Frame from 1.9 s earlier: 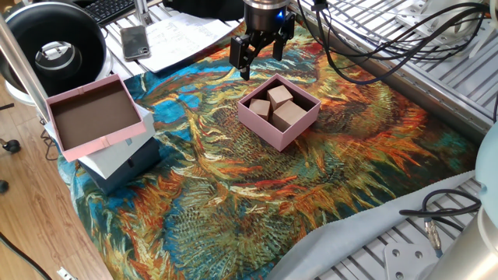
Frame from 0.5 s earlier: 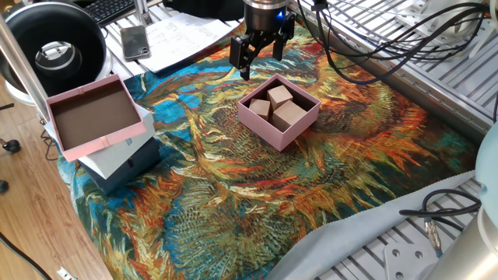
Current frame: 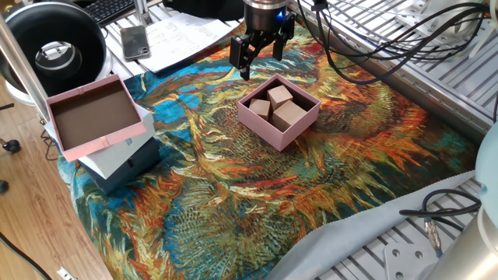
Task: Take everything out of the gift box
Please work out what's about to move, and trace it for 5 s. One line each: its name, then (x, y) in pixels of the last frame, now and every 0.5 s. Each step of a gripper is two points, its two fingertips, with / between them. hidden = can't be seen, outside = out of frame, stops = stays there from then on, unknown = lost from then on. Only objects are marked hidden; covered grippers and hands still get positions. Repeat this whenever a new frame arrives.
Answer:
gripper: (246, 78)/(276, 61) (246, 78)/(276, 61) (254, 65)/(255, 65) (253, 59)/(253, 59) (256, 63)/(259, 61) (255, 69)/(263, 61) (256, 75)/(265, 62) (256, 79)/(265, 68) (256, 78)/(266, 68) (259, 76)/(273, 64) (265, 81)/(281, 64)

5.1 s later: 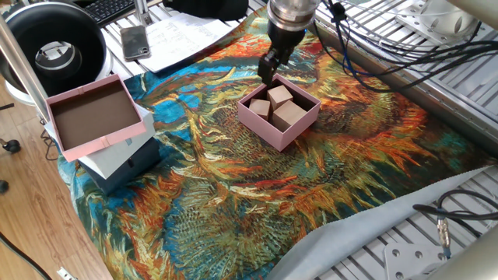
gripper: (266, 83)/(281, 66) (271, 95)/(284, 76) (272, 99)/(287, 80) (271, 102)/(287, 84) (269, 102)/(285, 84) (267, 101)/(283, 83) (273, 106)/(288, 88) (277, 116)/(292, 99) (278, 120)/(294, 102) (280, 118)/(296, 100) (279, 115)/(295, 97)

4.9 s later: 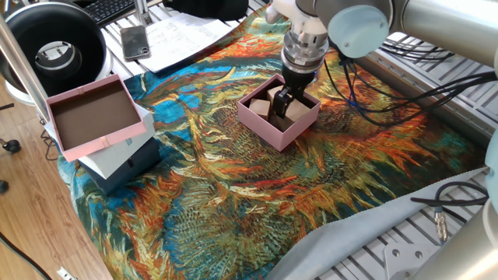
large wooden cube: (293, 117) (293, 117) (293, 117) (294, 116) (295, 114) (292, 110) (286, 111) (277, 118) (268, 124) (260, 130) (254, 135)
gripper: (280, 115)/(296, 98) (278, 114)/(294, 96) (281, 117)/(297, 101) (283, 119)/(293, 109) (286, 114)/(295, 105) (281, 109)/(291, 101) (276, 109)/(287, 100) (266, 115)/(278, 107) (255, 122)/(268, 114) (248, 126)/(261, 119) (243, 132)/(256, 125)

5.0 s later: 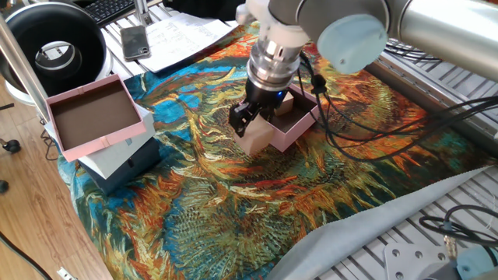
large wooden cube: (254, 135) (252, 139) (250, 141) (248, 141) (247, 141) stops
gripper: (243, 132)/(256, 125) (242, 137)/(255, 130) (239, 139)/(253, 130) (235, 140)/(254, 127) (232, 140)/(254, 125) (229, 140)/(255, 122) (229, 140)/(254, 123) (233, 135)/(255, 120) (246, 125)/(264, 109) (264, 114)/(277, 94) (275, 106)/(282, 85)

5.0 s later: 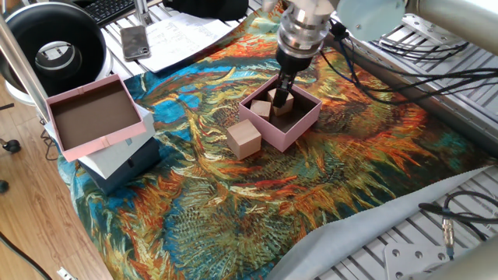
gripper: (276, 106)/(283, 85) (279, 107)/(281, 84) (281, 104)/(277, 80) (277, 103)/(271, 80) (281, 102)/(273, 80) (286, 102)/(277, 80) (292, 102)/(283, 79) (298, 105)/(289, 83) (298, 106)/(288, 83) (294, 107)/(285, 85) (288, 108)/(280, 86)

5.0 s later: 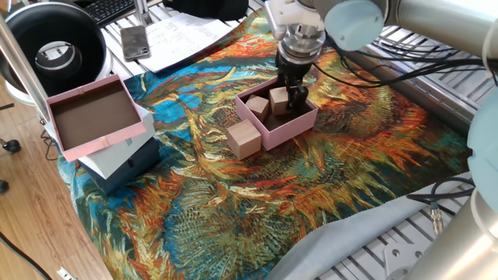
medium wooden cube: (281, 101) (281, 100) (280, 100) (282, 104) (285, 105) (292, 103) (297, 102) (301, 105) (304, 110) stops
gripper: (289, 108)/(280, 86) (286, 109)/(277, 85) (282, 113)/(274, 90) (278, 118)/(273, 100) (279, 118)/(277, 106) (283, 113)/(283, 101) (288, 111)/(291, 100) (292, 111)/(295, 101) (294, 115)/(299, 105) (297, 118)/(302, 109) (297, 117)/(302, 109)

